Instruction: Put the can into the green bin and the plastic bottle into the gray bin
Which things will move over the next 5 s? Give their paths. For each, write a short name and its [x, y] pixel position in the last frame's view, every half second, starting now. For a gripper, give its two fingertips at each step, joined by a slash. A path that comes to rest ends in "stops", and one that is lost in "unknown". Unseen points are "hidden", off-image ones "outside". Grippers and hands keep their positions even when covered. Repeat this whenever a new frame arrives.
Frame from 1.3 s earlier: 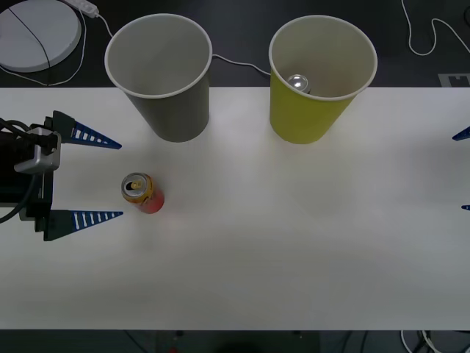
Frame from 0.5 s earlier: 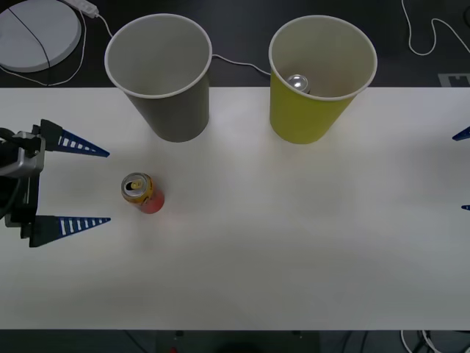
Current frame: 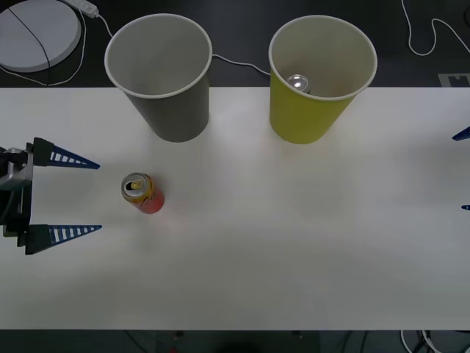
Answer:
robot's left gripper: [100, 225]/[99, 169] [94, 232]/[93, 177] [94, 244]/[92, 190] [101, 242]/[92, 193] [109, 238]/[95, 194] [118, 235]/[99, 194] [124, 229]/[103, 189] [138, 223]/[117, 185] [152, 216]/[130, 178] [166, 206]/[142, 171] [168, 204]/[147, 173]

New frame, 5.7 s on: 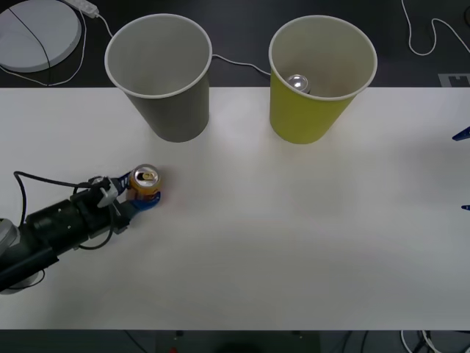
orange and red soda can: [144, 187] [140, 191] [127, 199] [104, 200] [73, 204] [70, 180] [93, 128] [141, 72] [222, 24] [291, 2] [346, 0]
robot's left gripper: [159, 189]/[154, 181] [157, 193]/[152, 184] [144, 201]/[139, 192] [121, 204]/[117, 194] [91, 211]/[86, 200] [80, 197]/[76, 185] [107, 146]/[106, 134] [150, 93]/[149, 81] [226, 47]/[224, 35] [299, 5]/outside [355, 5]/outside

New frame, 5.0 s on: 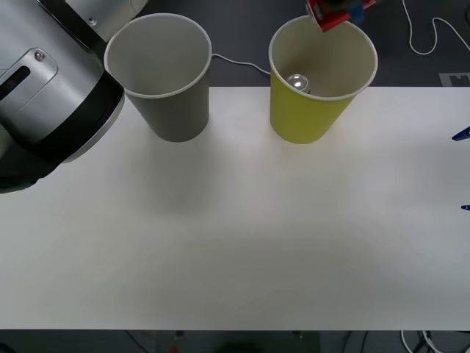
orange and red soda can: [346, 0] [367, 5] [352, 30] [318, 90] [312, 105] stops
robot's left gripper: [355, 5]/outside [381, 11]/outside [369, 24]/[362, 4] [366, 41]/outside [325, 34]/outside [265, 45]/outside [196, 108]/[200, 46] [152, 157]/[164, 93] [131, 188]/[142, 122] [114, 224]/[124, 153] [108, 225]/[116, 156]

